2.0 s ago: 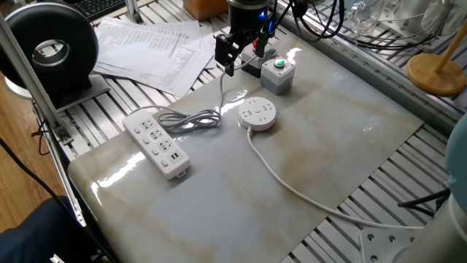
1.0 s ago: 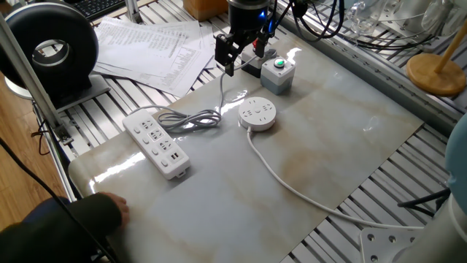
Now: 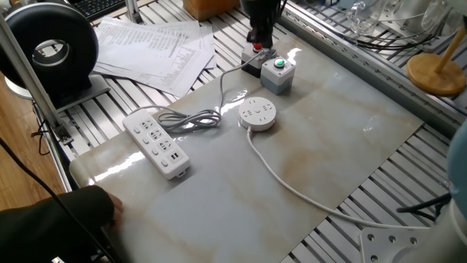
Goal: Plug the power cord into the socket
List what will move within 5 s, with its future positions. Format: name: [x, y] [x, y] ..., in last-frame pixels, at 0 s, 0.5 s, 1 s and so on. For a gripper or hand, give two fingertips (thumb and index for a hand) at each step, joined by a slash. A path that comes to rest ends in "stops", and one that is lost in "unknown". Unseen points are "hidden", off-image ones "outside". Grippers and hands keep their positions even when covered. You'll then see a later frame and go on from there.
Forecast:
hand on the right: [112, 196]/[122, 204] [112, 196]/[122, 204] [112, 196]/[122, 204] [112, 196]/[122, 204] [112, 196]/[122, 204] [112, 196]/[122, 204] [112, 196]/[122, 204] [112, 196]/[122, 204] [112, 196]/[122, 204] [112, 196]/[122, 204] [108, 173]/[122, 172]
gripper: [266, 47]/[266, 46] [261, 41]/[261, 40] [260, 30]/[260, 29] [261, 40]/[261, 40] [268, 45]/[268, 44] [264, 45]/[265, 39] [267, 43]/[267, 40] [272, 42]/[272, 42] [274, 48]/[272, 30] [274, 42]/[269, 26] [272, 43]/[266, 28]

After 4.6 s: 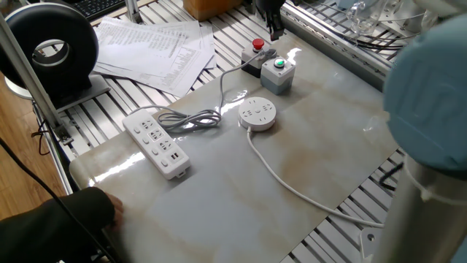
hand on the right: [112, 196]/[122, 204] [107, 168]/[122, 164] [102, 140]/[121, 125] [98, 112]/[121, 85] [103, 181]/[114, 191] [112, 196]/[123, 205] stops
gripper: [274, 42]/[268, 26] [272, 43]/[266, 28] [272, 48]/[266, 33] [271, 51]/[265, 37] [271, 54]/[265, 40] [270, 57]/[265, 43] [271, 56]/[265, 42] [272, 55]/[267, 41] [273, 54]/[268, 41] [274, 56]/[268, 43] [273, 57]/[268, 44]

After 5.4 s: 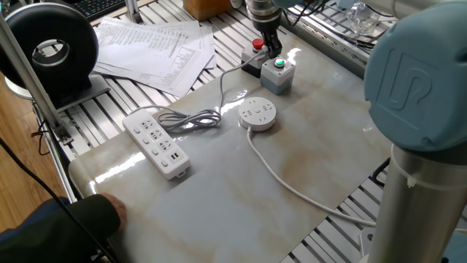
grey power cord plug: [269, 53] [269, 52] [267, 49] [260, 47] [252, 46] [247, 55] [242, 64] [245, 65] [248, 63] [250, 57] [252, 51]
hand on the right: [112, 197]/[123, 205] [112, 197]/[123, 205] [112, 197]/[123, 205] [112, 197]/[123, 205] [112, 197]/[123, 205] [112, 197]/[123, 205] [112, 197]/[123, 205] [160, 182]/[174, 185] [213, 167]/[230, 166] [243, 154]/[258, 154] [231, 149]/[241, 150]
gripper: [272, 58]/[267, 46] [269, 54]/[268, 51] [267, 50]/[267, 49] [265, 42]/[265, 42] [252, 47]/[252, 46] [244, 58]/[245, 57] [242, 67]/[242, 67] [245, 68]/[246, 68] [248, 65]/[248, 64] [251, 58]/[251, 57] [254, 51]/[254, 51]

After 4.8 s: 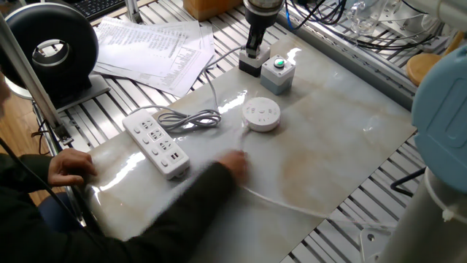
grey power cord plug: [252, 53] [253, 48] [252, 53] [250, 61] [247, 57] [245, 53] [246, 62] [249, 72] [254, 76] [257, 79] [257, 84]
hand on the right: [234, 153]/[244, 153] [226, 144]/[236, 146] [221, 143]/[230, 145] [216, 145]/[225, 145] [214, 142]/[223, 143] [211, 139]/[221, 141] stops
gripper: [253, 53]/[253, 53] [254, 49]/[254, 48] [251, 49]/[251, 49] [250, 60]/[251, 60] [249, 60]/[249, 60] [246, 53]/[246, 52] [245, 66]/[245, 66] [248, 75]/[248, 75] [256, 80]/[256, 79] [261, 79]/[261, 79] [259, 86]/[259, 86]

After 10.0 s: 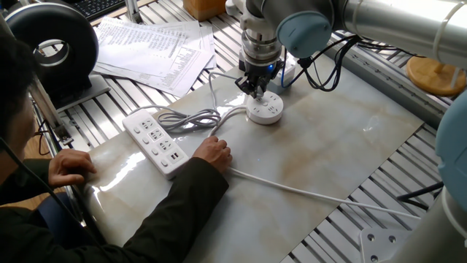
hand on the left: [85, 180]/[96, 172] [85, 180]/[96, 172] [85, 180]/[96, 172] [85, 180]/[96, 172] [85, 180]/[96, 172] [85, 180]/[96, 172] [169, 109]/[177, 94] [217, 80]/[224, 70] [231, 80]/[238, 79] stops
gripper: [256, 93]/[256, 93] [257, 93]/[257, 93] [256, 94]/[260, 91] [251, 95]/[260, 89] [248, 95]/[259, 88] [247, 95]/[259, 88] [246, 96]/[257, 88] [249, 94]/[259, 86] [250, 93]/[260, 85] [251, 93]/[259, 85] [255, 91]/[257, 89]

